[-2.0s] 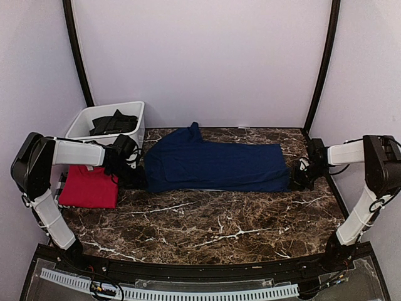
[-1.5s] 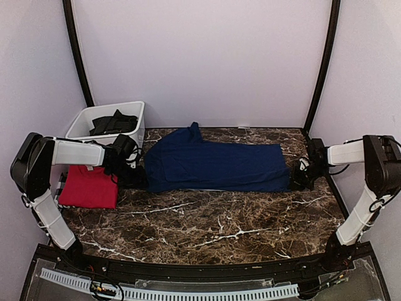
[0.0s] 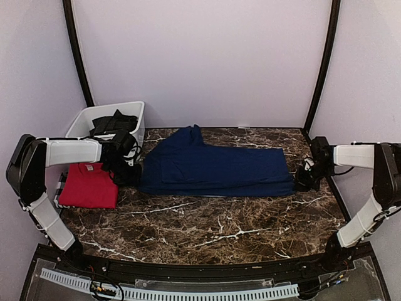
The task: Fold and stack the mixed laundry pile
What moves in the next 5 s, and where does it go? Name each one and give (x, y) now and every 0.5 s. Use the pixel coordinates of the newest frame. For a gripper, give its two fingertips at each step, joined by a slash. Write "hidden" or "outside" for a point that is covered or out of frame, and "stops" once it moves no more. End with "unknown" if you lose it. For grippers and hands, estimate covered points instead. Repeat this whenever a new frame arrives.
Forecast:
robot's left gripper: (138, 185)/(138, 185) (134, 191)/(136, 191) (141, 170)/(150, 168) (158, 187)/(166, 185) (161, 192)/(168, 190) (170, 176)/(171, 176) (184, 160)/(185, 159) (187, 160)/(195, 158) (159, 151)/(166, 148) (160, 160)/(168, 157) (161, 160)/(169, 158)
robot's right gripper: (295, 189)/(295, 189) (292, 200)/(294, 201) (289, 173)/(301, 180) (260, 167)/(270, 168) (260, 168)/(269, 168) (261, 168)/(271, 167) (261, 168)/(270, 168) (245, 158)/(253, 159) (207, 148)/(214, 149) (194, 164)/(201, 164) (194, 166)/(197, 166)

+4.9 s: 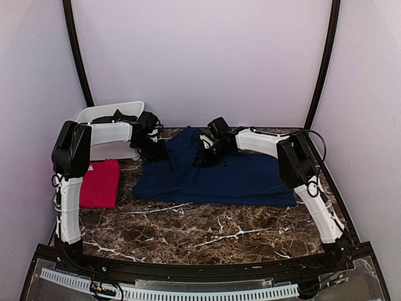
robot's left gripper: (160, 160)/(168, 158) (161, 160)/(169, 158) (169, 157)/(175, 156) (173, 159)/(178, 158) (174, 156)/(174, 156) (172, 146)/(173, 146) (171, 146)/(171, 145) (170, 151)/(179, 151) (218, 168)/(223, 175) (216, 178)/(219, 184) (208, 181)/(211, 185)
robot's right gripper: (194, 166)/(198, 166) (201, 167)/(202, 167) (205, 167)/(205, 167) (205, 168)/(205, 168) (204, 165)/(204, 165) (202, 158)/(202, 158) (198, 150)/(202, 150) (224, 155)/(234, 155) (260, 172)/(270, 174) (250, 175)/(258, 176) (242, 185)/(250, 182)

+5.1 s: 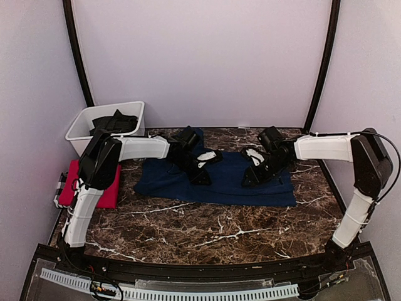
robot's left gripper: (208, 181)/(210, 185) (207, 183)/(207, 183) (204, 174)/(204, 174) (199, 172)/(201, 174) (171, 161)/(182, 164) (136, 182)/(148, 180) (131, 184)/(143, 180) (140, 189)/(150, 186) (142, 193)/(142, 193) (132, 200)/(135, 200) (160, 171)/(169, 170)
robot's right gripper: (242, 186)/(250, 183) (247, 192)/(250, 190) (246, 182)/(246, 181) (254, 179)/(261, 177) (260, 195)/(267, 195) (271, 194)/(277, 197) (278, 192)/(284, 194) (279, 193)/(286, 196) (284, 195)/(289, 198) (288, 195)/(293, 198) (282, 174)/(288, 177)

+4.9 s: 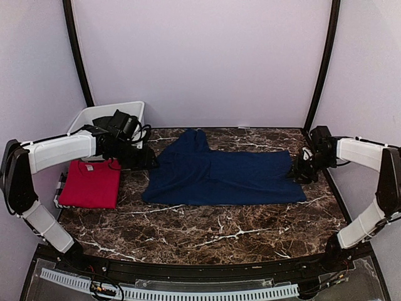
navy blue T-shirt: (217, 175) (216, 175) (210, 182) stops
robot's left gripper: (151, 168)/(160, 167) (161, 193)/(167, 193) (150, 203)/(156, 202) (150, 202)/(156, 201) (150, 202)/(156, 201) (150, 203)/(156, 202) (150, 202)/(156, 201) (149, 202)/(156, 201) (158, 146)/(170, 145) (163, 144)/(173, 145) (162, 145)/(172, 147)
robot's right gripper: (286, 177)/(293, 181) (276, 185)/(280, 188) (275, 179)/(280, 181) (280, 175)/(284, 176) (281, 176)/(287, 176) (282, 176)/(290, 177) (287, 176)/(287, 176) (291, 175)/(295, 176) (283, 147)/(293, 150) (277, 150)/(286, 151) (277, 156)/(284, 157)

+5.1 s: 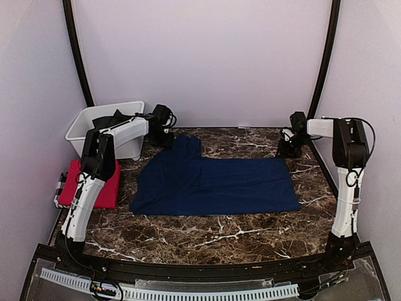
navy blue T-shirt: (209, 183) (209, 183) (209, 183) (209, 180) (212, 183) (213, 187) (214, 189) stops
robot's left gripper: (162, 145)/(172, 147) (167, 146)/(173, 147) (170, 146)/(170, 146) (166, 133)/(166, 133) (160, 149)/(160, 149) (158, 167)/(158, 167) (153, 181)/(153, 181) (154, 180)/(154, 180) (155, 188)/(156, 188) (154, 188)/(157, 189) (166, 163)/(175, 164)
robot's right gripper: (277, 156)/(284, 157) (280, 157)/(280, 157) (280, 157)/(280, 157) (282, 147)/(282, 147) (284, 155)/(284, 155) (287, 160)/(287, 160) (288, 166)/(289, 166) (290, 166)/(290, 166) (291, 168)/(291, 169) (291, 169)/(293, 169) (280, 147)/(289, 149)

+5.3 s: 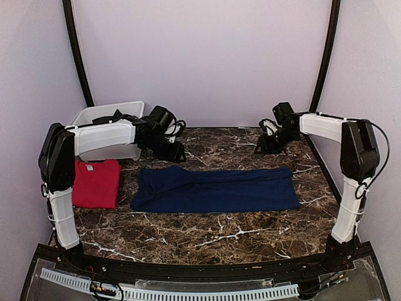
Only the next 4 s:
robot's left gripper: (176, 159)/(185, 160) (139, 172)/(148, 170) (142, 171)/(151, 168) (144, 177)/(152, 175) (144, 179)/(152, 176) (143, 179)/(152, 176) (147, 179)/(148, 178) stops
robot's right gripper: (255, 152)/(263, 153) (195, 154)/(201, 154) (182, 166)/(189, 166) (181, 168)/(187, 168) (179, 168)/(184, 168) (179, 169)/(182, 169) stops

